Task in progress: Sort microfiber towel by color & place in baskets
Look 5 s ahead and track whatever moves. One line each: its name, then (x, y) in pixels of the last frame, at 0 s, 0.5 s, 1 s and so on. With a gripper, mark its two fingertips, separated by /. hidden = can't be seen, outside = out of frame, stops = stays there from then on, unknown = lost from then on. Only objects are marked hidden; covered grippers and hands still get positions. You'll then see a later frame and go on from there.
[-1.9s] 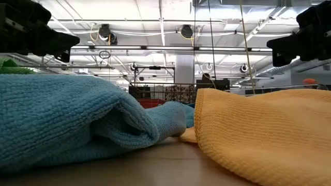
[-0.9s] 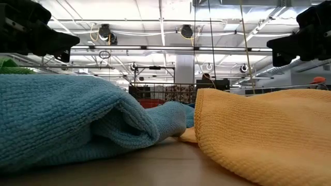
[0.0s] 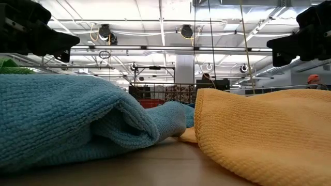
robot's left gripper: (78, 41)/(77, 41) (78, 41)/(77, 41) (78, 41)/(77, 41) (78, 41)/(77, 41) (79, 38)/(78, 38) (80, 35)/(79, 35) outside outside (120, 8)/(118, 3) (136, 11)/(134, 6) (142, 37)/(139, 33)
robot's right gripper: (267, 45)/(267, 45) (267, 43)/(267, 43) (268, 21)/(268, 21) outside outside outside outside (236, 22)/(236, 22) (240, 43)/(240, 43) (268, 49)/(267, 49) (290, 81)/(274, 90)

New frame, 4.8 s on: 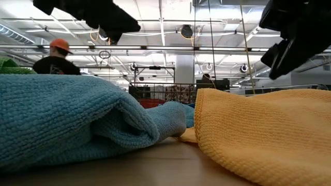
green towel with white tag: hidden hidden hidden hidden hidden hidden hidden (224, 39) (215, 37) (201, 35) (181, 31)
robot's left gripper: (140, 30)/(137, 26) (144, 35)/(141, 31) (146, 31)/(142, 27) (145, 32)/(142, 27) (147, 29)/(143, 24) (159, 13)/(157, 7) outside outside (200, 9)/outside (213, 9)/(218, 4) (192, 17)/(192, 16)
robot's right gripper: (278, 72)/(270, 78) outside/(307, 110) outside outside outside outside (255, 32)/(255, 32) outside outside outside outside

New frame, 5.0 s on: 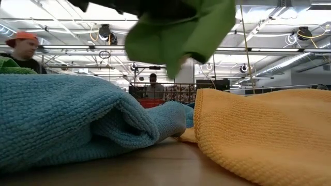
green towel with white tag: (181, 31) (160, 28) (156, 28) (161, 28) (172, 29) (184, 30) (177, 25) (182, 32) (184, 33) (182, 32) (163, 25)
robot's left gripper: (192, 17)/(192, 16) (178, 13)/(177, 11) (176, 1)/outside (177, 3)/(177, 1) (168, 16)/(167, 5) outside outside (189, 11)/outside (193, 5)/outside (190, 7)/(190, 5) outside
robot's right gripper: outside outside outside (177, 14)/(178, 15) (197, 11)/(197, 12) (210, 6)/(210, 7) (205, 0)/(204, 2) (206, 6)/(205, 7) (205, 6)/(204, 7) (207, 3)/(204, 9) outside

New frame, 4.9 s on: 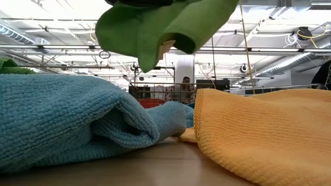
green towel with white tag: (164, 26) (159, 21) (149, 12) (157, 17) (171, 25) (168, 23) (160, 18) (155, 18) (160, 24) (194, 38) (234, 54)
robot's left gripper: (172, 2)/(172, 1) outside outside outside (179, 6)/(179, 5) outside outside outside outside (169, 15)/(171, 8) (160, 31)/(164, 27)
robot's right gripper: outside outside outside outside outside (235, 3)/(230, 8) outside outside/(173, 1) (174, 2)/(174, 3) (210, 18)/(210, 18) (247, 46)/(247, 46)

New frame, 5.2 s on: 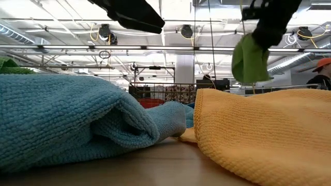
green towel with white tag: (250, 60) (252, 72) (253, 84) (253, 90) (252, 95) (251, 99) (250, 103) stops
robot's left gripper: (161, 31)/(164, 25) (162, 29)/(163, 22) (162, 26)/(164, 18) (162, 27)/(164, 18) (162, 27)/(163, 20) (162, 27)/(163, 18) (162, 27)/(163, 19) (162, 27)/(163, 19) (133, 52)/(128, 40) (79, 54)/(49, 34) (42, 79)/outside
robot's right gripper: (254, 58)/(254, 57) (259, 83)/(259, 82) (255, 85)/(255, 83) (259, 89)/(260, 84) (266, 80)/(267, 79) (247, 92)/(247, 92) (256, 109)/(256, 109) (256, 99)/(256, 99) (239, 62)/(241, 64) (226, 28)/(226, 32) (232, 31)/(229, 36)

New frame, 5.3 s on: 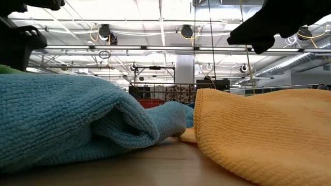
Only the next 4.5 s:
crumpled green towel: (10, 88) (8, 89) hidden hidden (71, 62) (122, 18) (133, 13) (147, 17) (181, 20) (210, 19)
light blue towel: (78, 120) (78, 120) (78, 120) (80, 122) stops
robot's left gripper: (19, 82)/outside outside (0, 110)/outside outside (85, 43)/(84, 42) outside outside outside (138, 17)/(137, 15) (132, 28)/(131, 27)
robot's right gripper: (231, 35)/(228, 40) (230, 35)/(227, 40) (230, 33)/(227, 38) (228, 32)/(226, 38) (208, 16)/(206, 22) outside/(168, 1) outside outside (191, 9)/(191, 9) (230, 23)/(230, 23)

